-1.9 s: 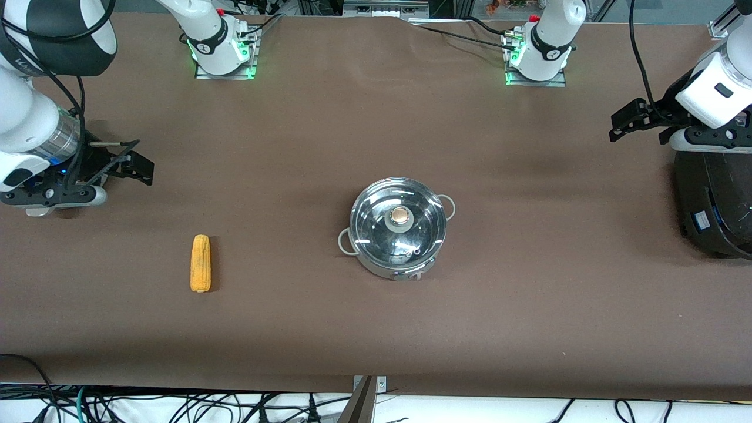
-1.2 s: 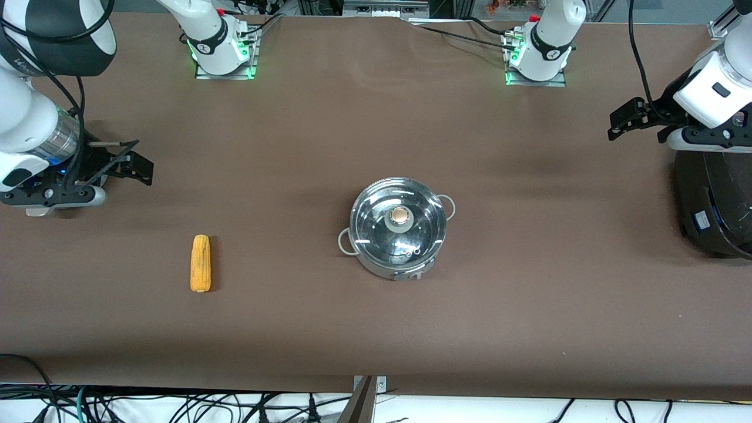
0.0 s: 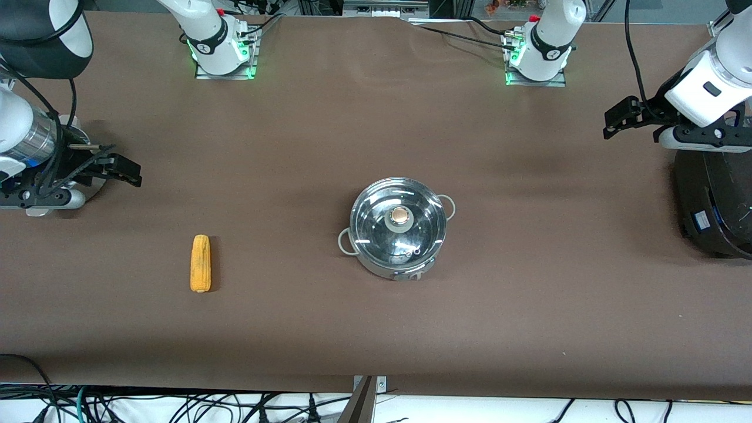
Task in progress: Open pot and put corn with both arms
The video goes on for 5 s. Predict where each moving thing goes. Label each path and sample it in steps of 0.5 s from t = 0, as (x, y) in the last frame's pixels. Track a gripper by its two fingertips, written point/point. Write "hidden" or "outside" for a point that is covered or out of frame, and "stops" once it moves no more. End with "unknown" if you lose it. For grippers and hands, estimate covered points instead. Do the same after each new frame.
glass pot lid with knob: (398, 221) (398, 221) (398, 221) (398, 221) (398, 221) (398, 221) (398, 221) (398, 221) (398, 221) (398, 221) (420, 216)
robot's left gripper: (606, 134)/(653, 137) (606, 134)/(652, 137) (603, 134)/(650, 137) (603, 134)/(649, 137) (546, 143)/(592, 152) (449, 169)/(491, 181) (402, 207)/(439, 215) (383, 212)/(418, 217) (387, 215)/(415, 219) (390, 216)/(409, 219) (400, 203)/(421, 206)
robot's right gripper: (92, 182)/(137, 183) (92, 182)/(137, 183) (92, 182)/(137, 183) (92, 182)/(137, 183) (92, 182)/(137, 183) (98, 203)/(139, 205) (129, 236)/(166, 237) (175, 262)/(208, 261) (177, 269)/(209, 265) (182, 269)/(213, 265) (193, 269)/(209, 267)

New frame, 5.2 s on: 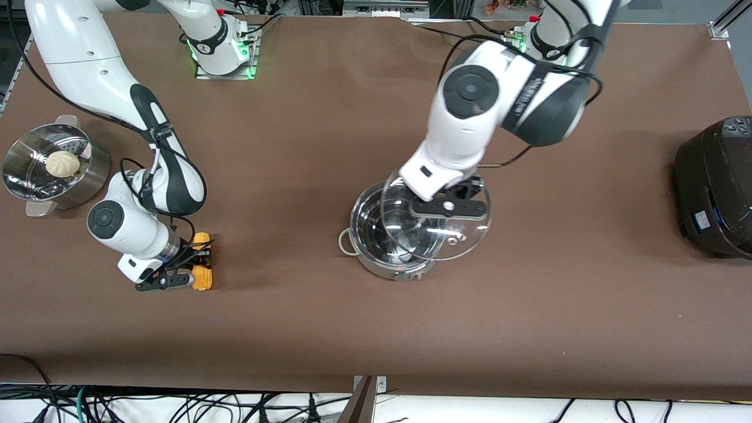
yellow corn cob: (202, 261) (217, 232) (308, 191) (376, 202) (393, 224) (393, 233) (398, 230) (405, 225) stops
glass pot lid with knob: (436, 213) (508, 222) (566, 233) (555, 231) (548, 227) stops
robot's left gripper: (425, 200)/(447, 202) (502, 216)/(524, 219) (567, 230)/(587, 236) (553, 227)/(570, 233) (547, 221)/(564, 226) (546, 219)/(566, 225) (551, 213)/(586, 223) (582, 180)/(624, 188) (603, 165)/(649, 170) (610, 149)/(656, 151) (609, 148)/(654, 149)
robot's right gripper: (194, 267)/(208, 265) (210, 240)/(220, 239) (298, 198)/(309, 198) (374, 204)/(384, 205) (387, 227)/(397, 228) (380, 229)/(407, 231) (347, 230)/(384, 231) (231, 227)/(273, 230) (142, 212)/(187, 215) (87, 183)/(135, 181) (91, 166)/(137, 164)

